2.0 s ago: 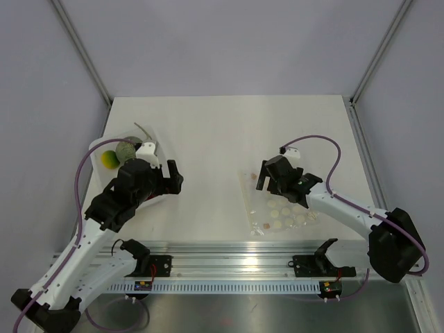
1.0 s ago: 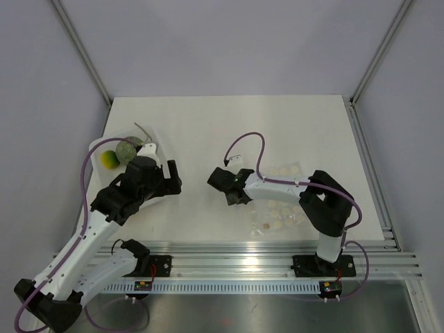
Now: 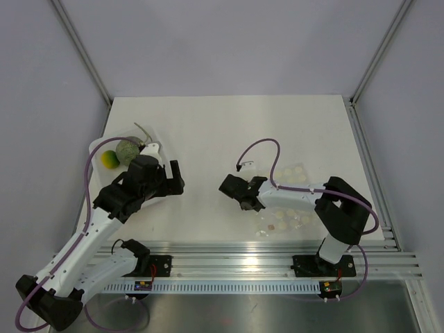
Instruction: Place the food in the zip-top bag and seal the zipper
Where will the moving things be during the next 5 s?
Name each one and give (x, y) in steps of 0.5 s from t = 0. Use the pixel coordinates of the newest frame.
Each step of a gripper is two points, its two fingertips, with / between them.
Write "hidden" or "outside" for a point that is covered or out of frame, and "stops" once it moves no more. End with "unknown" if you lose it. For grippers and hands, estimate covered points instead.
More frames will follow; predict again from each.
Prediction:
clear dotted zip-top bag: (282, 199) (253, 189) (249, 190) (246, 191) (242, 190) (238, 187) (238, 180) (240, 174) (243, 172) (241, 171) (236, 171)
robot's left gripper: (158, 184)/(183, 182) (182, 190)/(200, 187) (198, 184)/(213, 180) (213, 188)/(223, 185) (216, 187)/(216, 187) (214, 185)/(214, 185) (206, 181)/(206, 181) (201, 173)/(202, 173) (182, 162)/(198, 161) (129, 177)/(146, 166) (117, 198)/(134, 188)
robot's right gripper: (252, 202)/(252, 202) (236, 186)/(236, 186) (229, 189)/(229, 189) (227, 188)/(227, 188) (234, 183)/(234, 183) (219, 185)/(228, 184) (238, 177)/(238, 177) (237, 162)/(237, 162) (239, 159)/(239, 159) (231, 164)/(231, 164) (226, 163)/(226, 163)

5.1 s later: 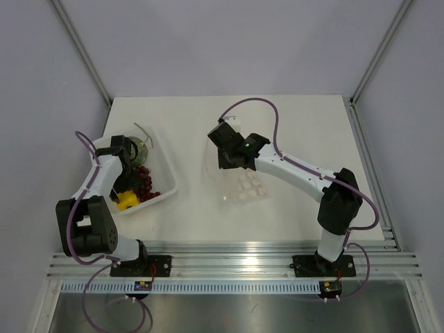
yellow bell pepper: (126, 198) (127, 198) (129, 197) (130, 197) (137, 193) (144, 190) (141, 189) (137, 188) (136, 188) stops
bunch of red grapes: (144, 185) (145, 184) (146, 183) (146, 183) (150, 180) (155, 176) stops
robot's left gripper: (118, 201)/(134, 192) (118, 200)/(132, 191) (119, 199)/(133, 189) (121, 199)/(134, 190) (134, 193)/(139, 189) (134, 196)/(153, 184) (136, 201)/(154, 190) (132, 197)/(149, 186) (127, 191)/(144, 179) (126, 188)/(141, 178) (127, 183)/(136, 177)

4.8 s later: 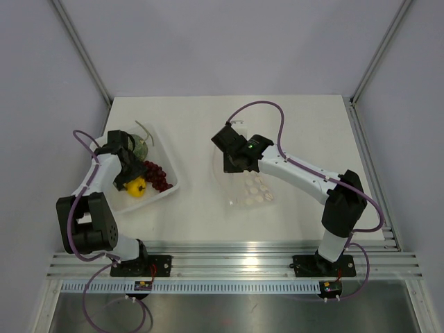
clear dotted zip-top bag: (241, 173) (241, 174) (240, 174) (241, 175) (241, 175) (230, 173) (210, 171) (201, 172) stops
yellow bell pepper: (135, 186) (132, 188) (131, 191) (133, 188) (134, 185) (133, 182) (135, 178) (142, 173) (151, 163) (159, 161) (165, 162)
robot's left gripper: (127, 188)/(141, 178) (126, 180)/(133, 174) (124, 192)/(143, 178) (127, 194)/(142, 178) (128, 191)/(139, 177) (120, 185)/(134, 171) (126, 183)/(142, 170) (133, 178)/(148, 166) (142, 168)/(157, 157) (156, 164)/(167, 154) (160, 168)/(171, 157)
robot's right gripper: (231, 168)/(231, 168) (230, 168)/(230, 168) (229, 168)/(229, 168) (230, 169)/(230, 169) (229, 170)/(229, 170) (227, 169)/(227, 169) (194, 165)/(194, 165) (186, 168)/(186, 168) (184, 169)/(184, 169) (183, 170)/(183, 170) (182, 164)/(182, 164)

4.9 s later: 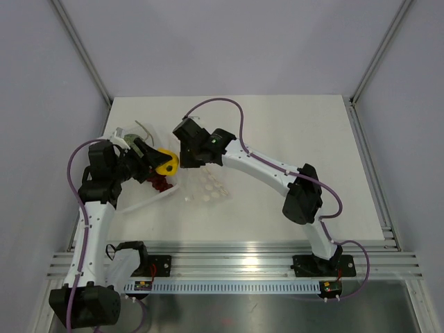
clear dotted zip-top bag: (199, 172) (194, 171) (196, 170) (196, 169) (193, 176) (191, 181) (193, 183) (192, 190) (190, 186) (197, 175) (203, 173)
yellow bell pepper: (165, 162) (165, 165) (164, 169) (163, 171) (162, 163) (163, 156) (166, 160) (166, 167) (159, 170) (150, 173) (137, 186)
robot's left gripper: (160, 167)/(170, 157) (160, 168)/(171, 158) (159, 177)/(172, 167) (158, 176)/(173, 166) (152, 174)/(168, 164) (155, 158)/(169, 146) (161, 168)/(174, 156) (160, 169)/(173, 157) (150, 169)/(166, 158) (139, 175)/(155, 164) (138, 174)/(157, 164)
robot's right gripper: (183, 166)/(183, 166) (180, 163)/(180, 163) (177, 163)/(177, 163) (168, 158)/(168, 158) (170, 163)/(170, 163) (171, 172)/(171, 172) (177, 176)/(177, 176) (176, 175)/(176, 175) (166, 164)/(166, 164) (179, 163)/(179, 163) (192, 166)/(192, 166)

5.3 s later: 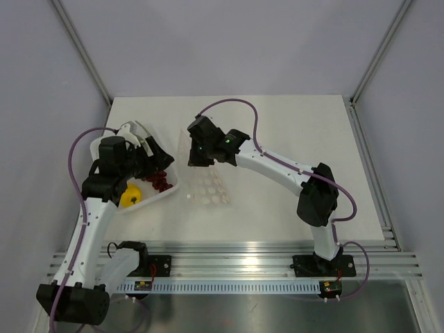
clear dotted zip-top bag: (203, 173) (204, 170) (207, 166) (209, 168) (213, 170) (222, 172) (229, 173) (227, 172) (222, 171) (221, 170) (215, 168)
yellow bell pepper: (130, 196) (130, 197) (130, 197) (130, 197) (129, 196) (129, 196) (129, 195) (129, 196) (130, 193) (134, 178) (157, 154)
robot's left gripper: (155, 165)/(173, 158) (182, 173)/(188, 171) (180, 167)/(180, 167) (182, 168)/(183, 167) (175, 168)/(188, 165) (161, 160)/(176, 156) (128, 181)/(143, 171) (118, 196)/(139, 182) (122, 198)/(139, 186) (118, 179)/(132, 168) (149, 160)/(164, 153)
robot's right gripper: (190, 164)/(190, 164) (190, 164)/(190, 164) (223, 145)/(223, 145) (229, 153)/(229, 153) (224, 159)/(224, 159) (223, 159)/(223, 159) (221, 160)/(221, 160) (218, 159)/(218, 159) (217, 158)/(217, 158) (217, 160)/(217, 160) (211, 153)/(211, 153)

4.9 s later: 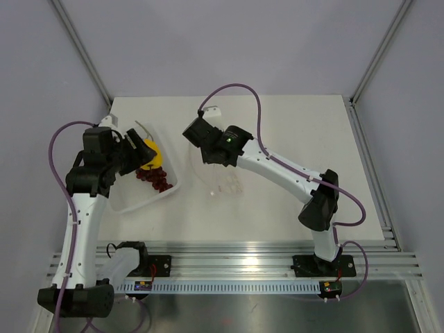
clear dotted zip-top bag: (215, 168) (216, 170) (213, 171) (216, 174) (214, 176) (211, 177) (211, 178) (212, 180) stops
yellow bell pepper: (149, 155) (181, 151) (188, 157) (192, 165) (205, 176) (214, 180) (215, 181) stops
robot's left gripper: (138, 161)/(154, 152) (172, 156)/(184, 149) (183, 163)/(194, 157) (181, 168)/(194, 160) (174, 163)/(195, 156) (129, 155)/(148, 145) (101, 176)/(116, 161) (102, 168)/(110, 151) (102, 166)/(109, 147) (104, 165)/(110, 148) (105, 167)/(110, 152)
robot's right gripper: (212, 154)/(212, 154) (210, 157)/(210, 157) (208, 159)/(208, 159) (203, 161)/(203, 161) (201, 162)/(201, 162) (205, 165)/(205, 165) (206, 168)/(206, 168) stops

